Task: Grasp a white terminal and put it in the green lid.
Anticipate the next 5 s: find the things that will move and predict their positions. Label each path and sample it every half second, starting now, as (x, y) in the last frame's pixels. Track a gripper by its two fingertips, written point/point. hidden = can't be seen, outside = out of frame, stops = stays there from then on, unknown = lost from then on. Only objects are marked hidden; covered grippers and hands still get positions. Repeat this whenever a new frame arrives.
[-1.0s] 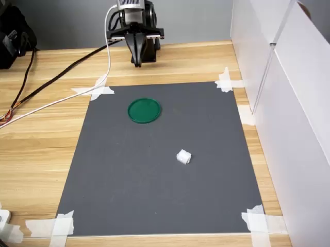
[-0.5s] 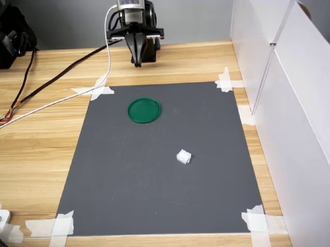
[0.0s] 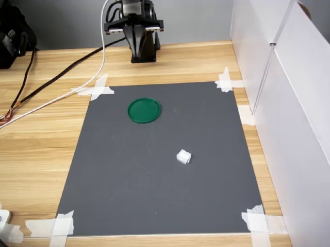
white terminal: (184, 157) (184, 157) (184, 157) (184, 157) (184, 157) (184, 157) (184, 157) (184, 157) (184, 157) (184, 157) (180, 132)
gripper: (138, 60)/(138, 60) (135, 60)/(135, 60) (129, 85)/(129, 85) (130, 119)/(130, 119) (162, 117)/(161, 117) (183, 115)/(164, 133) (182, 121)/(164, 143) (184, 134)/(169, 157) (190, 141)/(175, 165) (187, 146)/(177, 162) (185, 145)/(179, 155)

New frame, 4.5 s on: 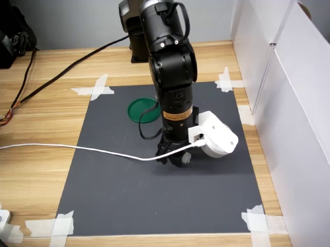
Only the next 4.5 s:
white terminal: (184, 157) (180, 132) (176, 107) (161, 89) (149, 91) (142, 95) (141, 101) (141, 109) stops
gripper: (187, 146)/(177, 162) (185, 145)/(179, 155) (183, 109)/(175, 117) (162, 86)/(156, 93) (145, 88)/(138, 94) (144, 95)/(137, 101) (143, 98)/(135, 105) (147, 97)/(131, 107) (122, 76)/(122, 76) (101, 3)/(101, 3)

